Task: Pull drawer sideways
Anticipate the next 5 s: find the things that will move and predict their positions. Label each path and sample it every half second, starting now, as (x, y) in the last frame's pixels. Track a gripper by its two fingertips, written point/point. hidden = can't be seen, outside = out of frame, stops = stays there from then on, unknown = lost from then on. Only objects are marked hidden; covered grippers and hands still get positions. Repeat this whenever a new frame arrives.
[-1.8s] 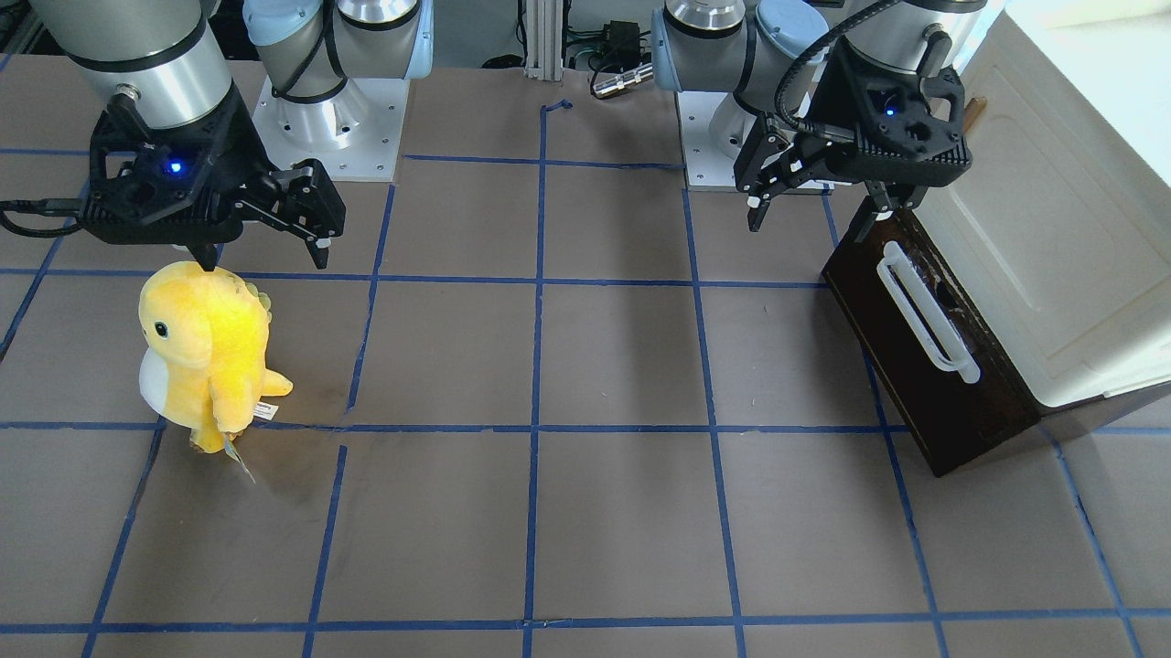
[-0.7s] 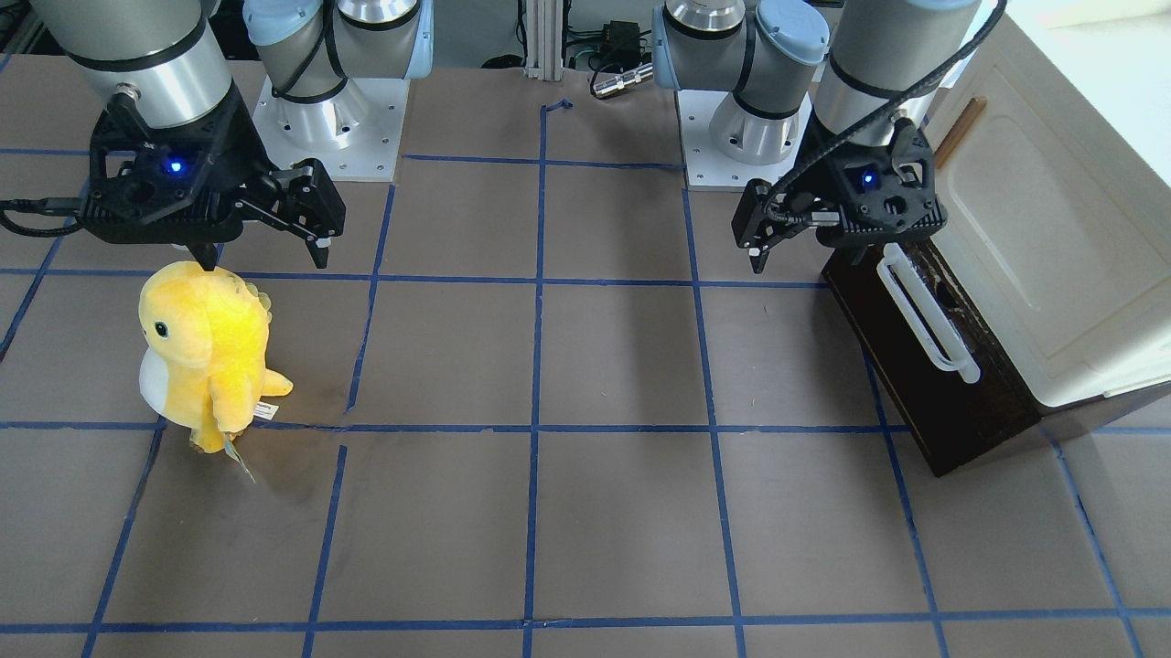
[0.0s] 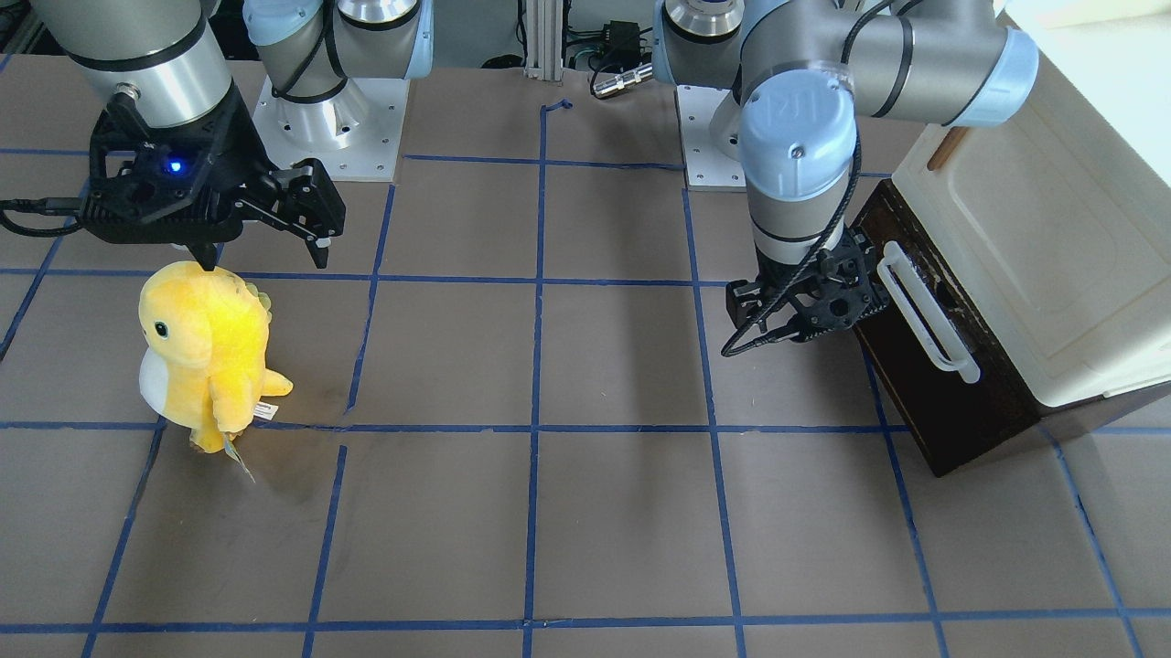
robot's left gripper: (831, 293)/(759, 324) (881, 288)/(812, 320) (911, 291)/(846, 321) (925, 299)/(861, 326) (938, 294)/(875, 319) (946, 294)/(883, 320) (944, 300)/(894, 320) (940, 303)/(898, 320) (935, 307)/(904, 319) stops

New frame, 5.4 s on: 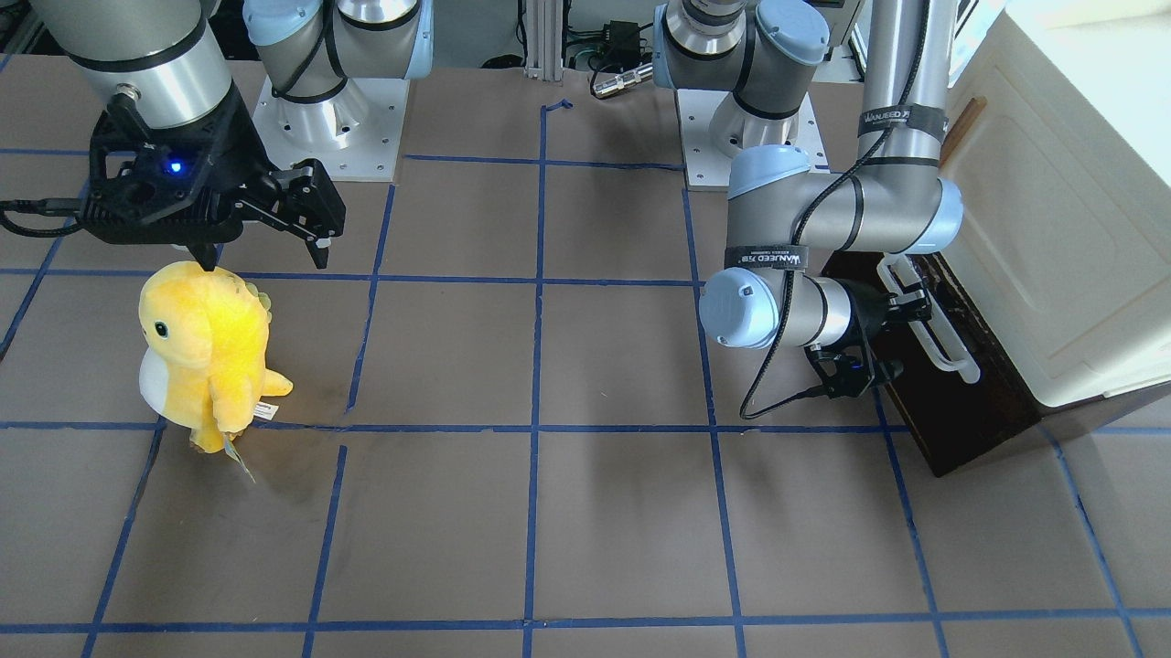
dark brown drawer with white handle: (1003, 320) (1002, 320) (1001, 320) (993, 321) (977, 325) (963, 328) (951, 330) (939, 332) (930, 333) stops
robot's left gripper: (931, 310)/(912, 318) (930, 311)/(914, 317) (929, 312)/(914, 317) (924, 315)/(909, 321) (910, 319)/(895, 325) (883, 324)/(868, 329) (865, 330)/(850, 335) (856, 335)/(841, 341) (850, 336)/(835, 341) (844, 336)/(829, 341) (848, 334)/(824, 343)

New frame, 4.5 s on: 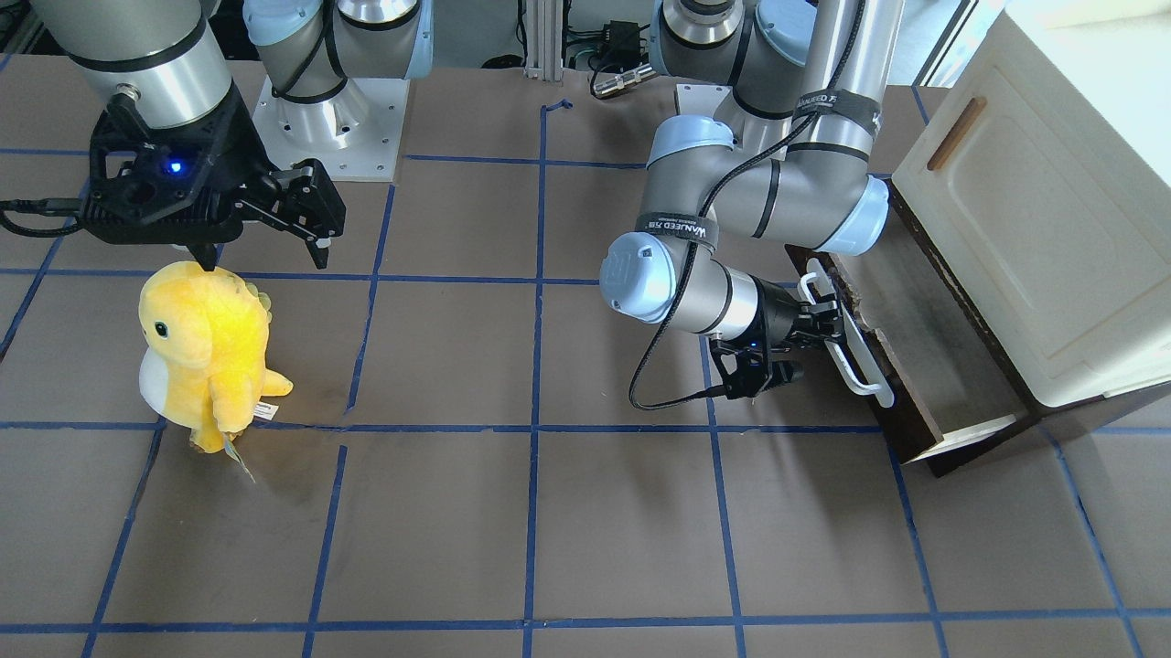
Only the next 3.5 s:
robot's left gripper: (844, 336)/(829, 341) (847, 335)/(825, 342) (852, 330)/(787, 351) (805, 322)/(726, 337) (804, 277)/(714, 280) (843, 242)/(751, 238) (851, 224)/(759, 218) (860, 220)/(768, 211)

